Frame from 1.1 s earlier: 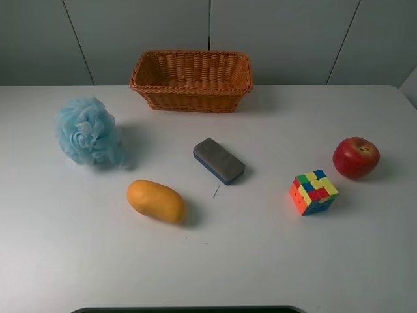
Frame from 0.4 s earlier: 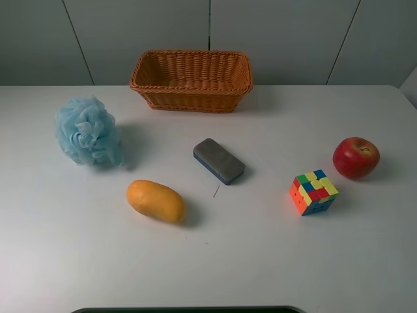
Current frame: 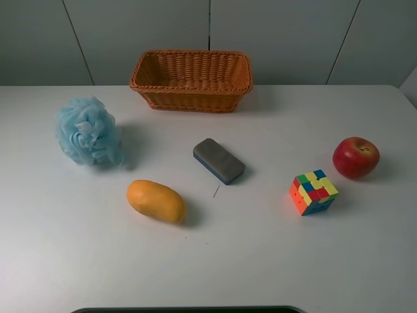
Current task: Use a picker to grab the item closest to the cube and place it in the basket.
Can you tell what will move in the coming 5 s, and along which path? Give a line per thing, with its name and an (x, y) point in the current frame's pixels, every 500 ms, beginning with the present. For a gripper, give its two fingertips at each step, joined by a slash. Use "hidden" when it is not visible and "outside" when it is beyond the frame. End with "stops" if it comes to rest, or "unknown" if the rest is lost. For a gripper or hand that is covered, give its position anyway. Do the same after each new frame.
red apple: (356, 158) (356, 158) (356, 158) (356, 158) (356, 158) (356, 157) (340, 101) (280, 18) (220, 34) (209, 72) (198, 78)
black robot gripper: outside (398, 91)/(416, 77) (354, 130)/(401, 115) (340, 153)/(380, 140) (337, 163)/(375, 151) (337, 163)/(373, 152) (321, 107)/(358, 95) (262, 25)/(298, 12) (205, 40)/(235, 29) (198, 74)/(226, 63) (196, 79)/(225, 67)

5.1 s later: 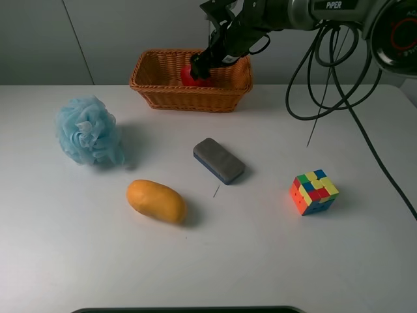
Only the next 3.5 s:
red apple: (196, 78) (205, 79) (202, 79) stops

